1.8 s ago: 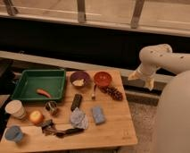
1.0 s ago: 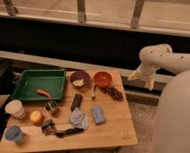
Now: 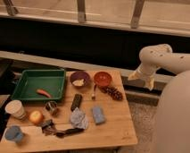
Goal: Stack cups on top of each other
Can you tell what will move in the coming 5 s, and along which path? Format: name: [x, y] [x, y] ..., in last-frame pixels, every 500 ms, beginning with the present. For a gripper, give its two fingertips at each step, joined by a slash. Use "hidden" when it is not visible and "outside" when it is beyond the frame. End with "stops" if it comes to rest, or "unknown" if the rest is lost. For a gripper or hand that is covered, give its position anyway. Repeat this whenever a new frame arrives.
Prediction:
robot's right gripper: [132, 79]/[152, 89] [132, 79]/[152, 89] [119, 80]/[140, 86] [95, 83]/[116, 86] [71, 91]/[93, 90] [71, 91]/[93, 91] [60, 90]/[81, 86] [45, 93]/[66, 86] [46, 92]/[67, 86] [47, 97]/[68, 93] [49, 102]/[68, 100]

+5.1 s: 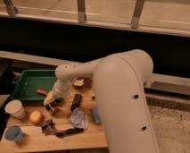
small metal cup: [52, 108] [52, 108] [52, 108] [51, 108] [50, 105] [43, 102] [34, 103] [29, 104] [10, 119] [2, 128] [1, 132]
robot's right gripper: [48, 103]/[68, 101] [47, 105]/[66, 104] [49, 106]/[65, 106] [55, 106]/[59, 106] [56, 103]/[58, 103] [51, 98]/[52, 98] [42, 99]/[44, 99] [38, 101]/[39, 100] [20, 114]/[22, 113] [6, 124]/[8, 123] [8, 124]/[10, 123]

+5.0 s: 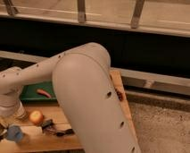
small metal cup: [1, 132] [4, 133] [8, 132] [10, 130] [8, 131] [8, 132] [11, 132] [14, 132] stops
robot's right gripper: [8, 124]/[10, 123] [12, 127]/[13, 126] [17, 125]/[19, 125] [18, 124]/[20, 123] [14, 125]/[20, 122] [6, 130]/[25, 120] [7, 130]/[26, 121] [8, 130]/[27, 121] [11, 128]/[29, 119] [10, 129]/[28, 121] [12, 129]/[22, 124]

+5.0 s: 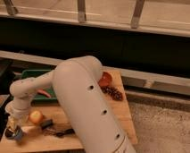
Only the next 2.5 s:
small metal cup: [13, 133] [9, 133] [12, 125] [24, 101] [18, 98] [12, 95]
blue cup: [14, 134] [10, 135] [13, 127] [25, 103] [19, 100] [13, 96]
robot's right gripper: [12, 129]/[22, 124] [16, 127]/[18, 126] [21, 120]/[22, 119] [33, 96]/[34, 96] [23, 83]/[24, 83] [16, 86]/[17, 86]

